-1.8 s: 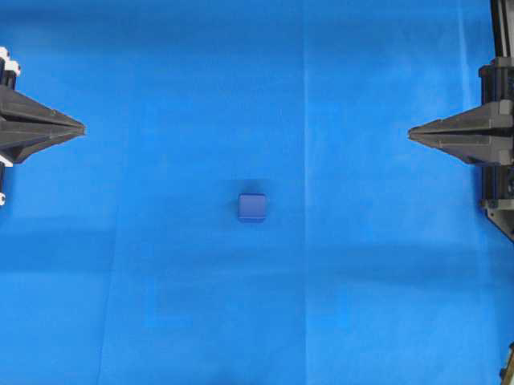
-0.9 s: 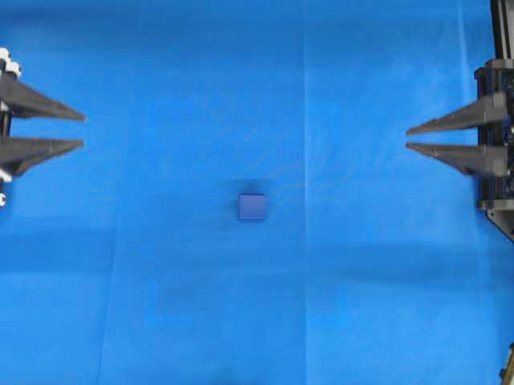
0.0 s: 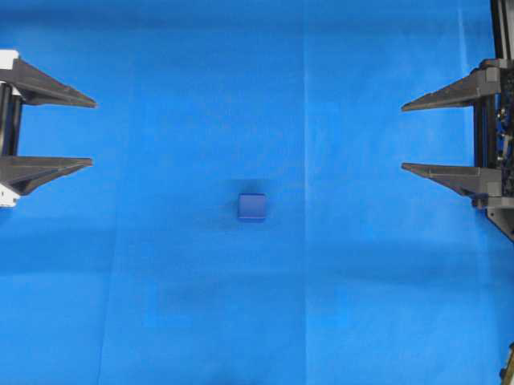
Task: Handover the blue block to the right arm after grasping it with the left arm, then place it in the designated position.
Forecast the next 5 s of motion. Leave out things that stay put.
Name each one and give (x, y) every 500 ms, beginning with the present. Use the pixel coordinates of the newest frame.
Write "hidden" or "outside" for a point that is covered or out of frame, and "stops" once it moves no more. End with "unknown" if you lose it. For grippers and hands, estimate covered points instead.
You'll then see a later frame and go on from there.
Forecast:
robot's left gripper: (74, 131) (140, 131) (232, 141) (277, 151) (269, 177) (257, 185) (257, 185) (257, 186) (258, 190) (263, 207) (258, 216)
robot's right gripper: (424, 137) (420, 135) (420, 134) (420, 133) (419, 133) (418, 134) (416, 135) (414, 135) (414, 136) (412, 136) (409, 135)

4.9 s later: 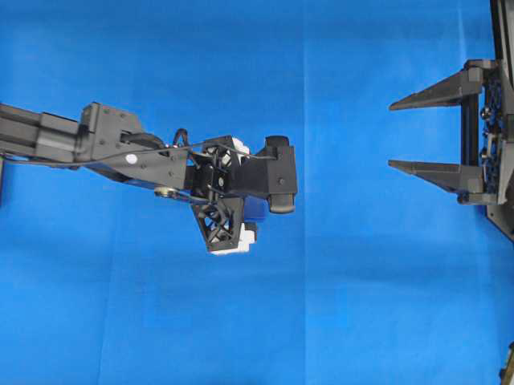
blue block: (252, 208) (252, 208) (252, 208) (249, 205) (244, 196) (241, 186) (240, 184) (239, 182) (225, 174) (212, 166) (202, 160)
robot's left gripper: (258, 214) (258, 218) (257, 219) (252, 218) (247, 203) (244, 189) (243, 189) (243, 189) (241, 186) (213, 171) (196, 162)

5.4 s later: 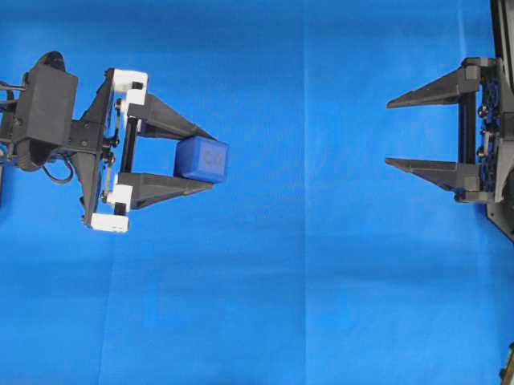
robot's right gripper: (406, 133) (407, 135) (412, 136) (414, 164) (415, 165) (415, 165) (408, 166) (354, 165) (271, 164) (207, 162) (207, 158)

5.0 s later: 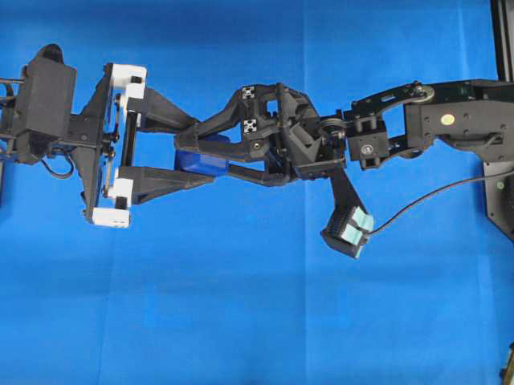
blue block: (202, 153) (202, 152) (203, 150) (204, 149) (239, 150) (286, 146) (293, 145) stops
robot's right gripper: (207, 158) (208, 155) (208, 151) (208, 150) (247, 152) (295, 143) (298, 144) (299, 147) stops

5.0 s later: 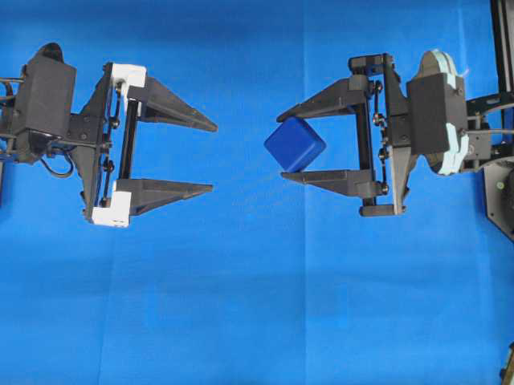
blue block: (295, 144) (296, 152) (314, 164) (327, 170) (328, 170) (309, 180) (278, 198) (250, 212) (240, 212) (242, 212) (253, 211)
robot's right gripper: (301, 149) (302, 153) (319, 172) (333, 174) (333, 175) (323, 185) (279, 201) (254, 223) (245, 218) stops

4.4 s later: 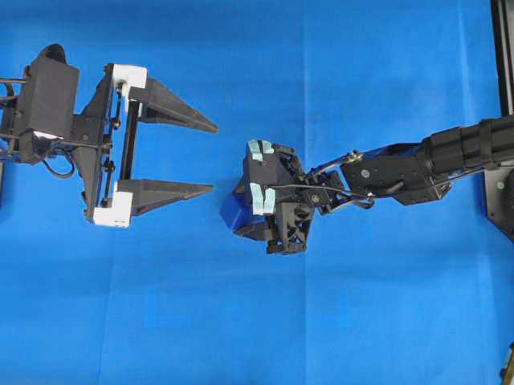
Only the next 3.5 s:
blue block: (239, 212) (251, 211) (262, 210) (267, 209) stops
robot's right gripper: (245, 219) (245, 218) (244, 219) (265, 191) (312, 157) (318, 156) (339, 157) (343, 156)

